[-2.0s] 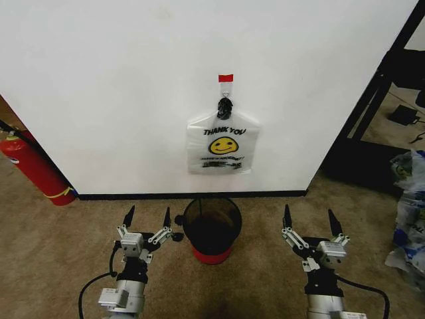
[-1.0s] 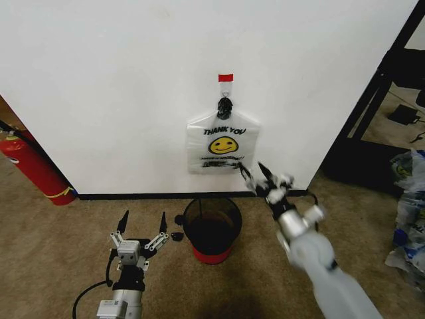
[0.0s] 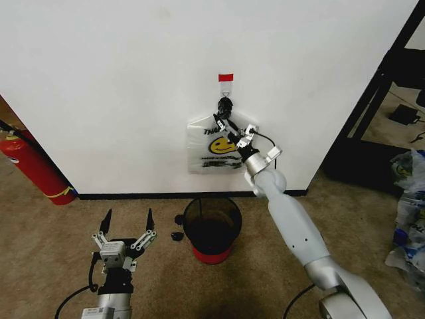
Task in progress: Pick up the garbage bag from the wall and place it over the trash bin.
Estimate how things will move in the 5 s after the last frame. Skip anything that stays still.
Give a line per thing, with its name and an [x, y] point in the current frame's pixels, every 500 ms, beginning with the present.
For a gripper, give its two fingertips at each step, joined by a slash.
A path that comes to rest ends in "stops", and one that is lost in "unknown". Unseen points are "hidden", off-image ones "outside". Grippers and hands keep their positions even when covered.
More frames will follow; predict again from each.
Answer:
translucent garbage bag with blue tape: [222, 142] [222, 142] [222, 142] [222, 142] [222, 142] [222, 142] [222, 141] [222, 140] [229, 144] [232, 154] [235, 164]
small black tape tab: [224, 115] [224, 115] [224, 115] [224, 115] [224, 115] [224, 116] [226, 125] [229, 147] [243, 175] [250, 202] [246, 223]
robot's left gripper: [111, 211]/[148, 209] [109, 208]/[146, 206] [110, 208]/[147, 206] [112, 207]/[148, 205] [111, 205]/[147, 203] [111, 204]/[147, 202] [111, 203]/[147, 201] [116, 201]/[153, 200] [122, 198]/[158, 198] [127, 197]/[162, 197] [126, 197]/[161, 198]
robot's right gripper: [228, 115]/[217, 112] [226, 113]/[214, 111] [218, 117]/[205, 117] [228, 112]/[216, 109] [225, 112]/[220, 111] [225, 112]/[225, 112] [228, 116]/[228, 116] [229, 147]/[229, 147] [243, 178]/[243, 178] [251, 208]/[251, 208] [245, 229]/[245, 230]

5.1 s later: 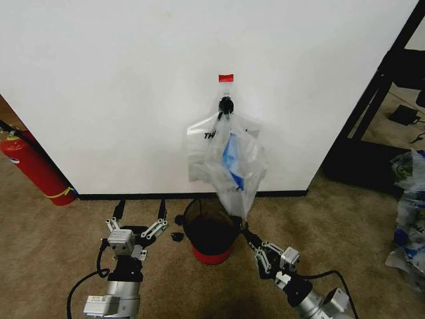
translucent garbage bag with blue tape: [235, 165] [230, 156] [238, 152] [239, 152] [240, 152] [241, 152] [241, 151] [242, 150] [240, 149] [236, 146] [233, 143]
small black tape tab: [244, 227] [254, 199] [264, 183] [267, 185] [271, 186] [274, 187] [275, 186] [276, 185] [278, 185] [284, 181] [301, 163]
robot's left gripper: [125, 197]/[161, 198] [134, 192]/[169, 194] [185, 165]/[214, 177] [213, 148]/[236, 164] [234, 155]/[252, 171] [241, 156]/[258, 173] [244, 155]/[255, 170] [237, 159]/[238, 160] [232, 151]/[233, 151] [227, 140]/[227, 140] [230, 155]/[230, 155]
robot's right gripper: [246, 231]/[246, 232] [254, 205]/[254, 205] [266, 184]/[266, 184] [273, 186]/[273, 186] [274, 187]/[274, 187] [276, 189]/[276, 189] [277, 188]/[277, 188] [278, 186]/[278, 186] [285, 185]/[284, 185] [281, 187]/[279, 187] [312, 157]/[298, 156]

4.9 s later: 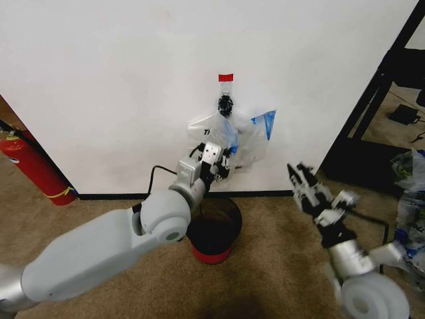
translucent garbage bag with blue tape: [234, 143] [229, 145] [229, 146] [230, 146] [233, 149] [236, 161] [238, 167] [250, 162] [236, 177] [224, 193] [221, 202]
small black tape tab: [302, 167] [294, 150] [281, 140] [274, 140] [276, 154] [284, 165] [290, 168] [298, 155] [279, 164] [263, 180] [260, 195]
robot's left gripper: [229, 152]/[229, 152] [232, 154]/[232, 155] [234, 155]/[234, 155] [233, 156]/[233, 156] [233, 157]/[233, 157] [232, 176]/[232, 176] [233, 182]/[233, 182] [233, 176]/[234, 176] [218, 169]/[218, 169] [199, 191]/[199, 191] [208, 207]/[208, 207]
robot's right gripper: [307, 163]/[295, 162] [291, 147]/[269, 149] [277, 136]/[254, 145] [268, 136]/[257, 140] [271, 146]/[271, 146] [278, 158]/[278, 158] [283, 163]/[283, 163] [290, 156]/[290, 157] [287, 147]/[287, 147] [248, 180]/[248, 180] [263, 188]/[263, 188]

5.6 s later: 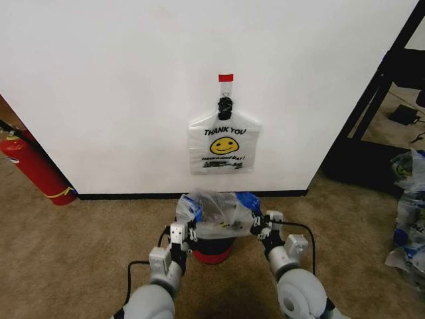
translucent garbage bag with blue tape: [218, 214] [221, 224] [222, 227] [224, 231] [224, 237] stops
small black tape tab: [256, 214] [260, 219] [260, 224] [262, 226] [260, 227] [260, 227] [262, 226] [274, 223] [294, 219] hidden hidden
robot's left gripper: [195, 220]/[195, 220] [200, 236]/[200, 236] [199, 247]/[199, 247] [200, 253]/[201, 253] [199, 255]/[199, 255] [199, 255]/[199, 255] [197, 257]/[204, 259] [188, 259]/[211, 266] [171, 231]/[199, 237] [176, 188]/[200, 196] [190, 189]/[209, 200]
robot's right gripper: [254, 207]/[254, 207] [259, 214]/[259, 214] [256, 219]/[256, 219] [261, 222]/[261, 222] [258, 223]/[258, 223] [259, 221]/[258, 221] [261, 221]/[257, 221] [275, 221]/[256, 223] [292, 212]/[266, 216] [314, 207]/[283, 215] [314, 206]/[282, 215]

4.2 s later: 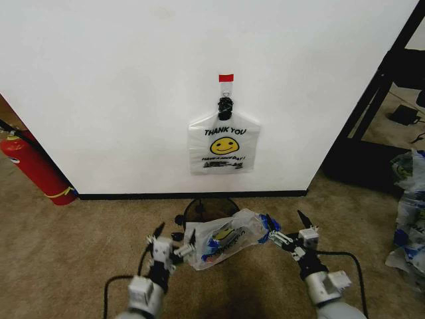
translucent garbage bag with blue tape: [225, 237] [225, 237] [225, 237] [225, 237] [225, 237] [228, 236] [224, 230] [217, 225] [220, 226] [223, 223] [224, 224]
black mesh trash bin with red base: [212, 229] [212, 229] [212, 229] [212, 229] [212, 229] [212, 228] [206, 226] [197, 223] [199, 228] [204, 229] [205, 229]
small black tape tab: [303, 218] hidden hidden [286, 242] stops
robot's left gripper: [162, 219]/[190, 224] [179, 186]/[201, 196] [193, 192]/[211, 203] [194, 189]/[210, 199] [200, 201]/[207, 206] [197, 206]/[198, 206] [186, 210]/[186, 210] [174, 210]/[174, 210] [177, 217]/[177, 217] [182, 220]/[182, 220] [178, 222]/[183, 221]
robot's right gripper: [299, 211]/[271, 216] [309, 203]/[278, 211] [318, 204]/[285, 212] [331, 202]/[296, 209] [331, 203]/[297, 209] [329, 202]/[295, 208] [328, 202]/[294, 207] [321, 206]/[289, 211] [319, 213]/[287, 218] [318, 216]/[287, 221] [317, 217]/[286, 222]

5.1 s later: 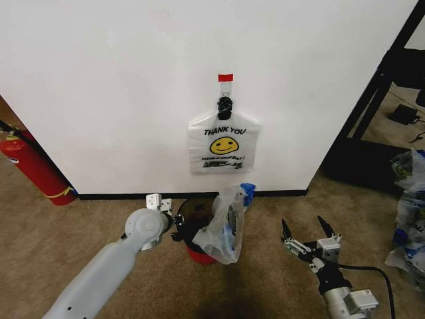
translucent garbage bag with blue tape: [224, 225] [224, 225] [224, 225] [224, 225] [224, 225] [224, 225] [225, 224] [227, 223] [229, 222] [243, 218] [254, 218]
black mesh trash bin with red base: [205, 229] [205, 229] [205, 229] [205, 229] [205, 229] [205, 229] [206, 229] [208, 229] [210, 228] [223, 214] [235, 203]
robot's left gripper: [176, 220]/[183, 219] [170, 201]/[191, 203] [149, 185]/[174, 188] [145, 186]/[172, 190] [149, 187]/[176, 191] [151, 189]/[177, 193] [153, 191]/[179, 195] [154, 192]/[180, 196] [152, 192]/[178, 196] [173, 165]/[200, 175] [248, 164]/[273, 185]
robot's right gripper: [317, 217]/[286, 221] [313, 210]/[283, 216] [270, 203]/[249, 210] [252, 208]/[230, 215] [247, 211]/[226, 215] [243, 214]/[223, 217] [239, 218]/[224, 220] [235, 219]/[231, 219] [233, 216]/[233, 216] [248, 199]/[248, 199] [262, 205]/[262, 205]

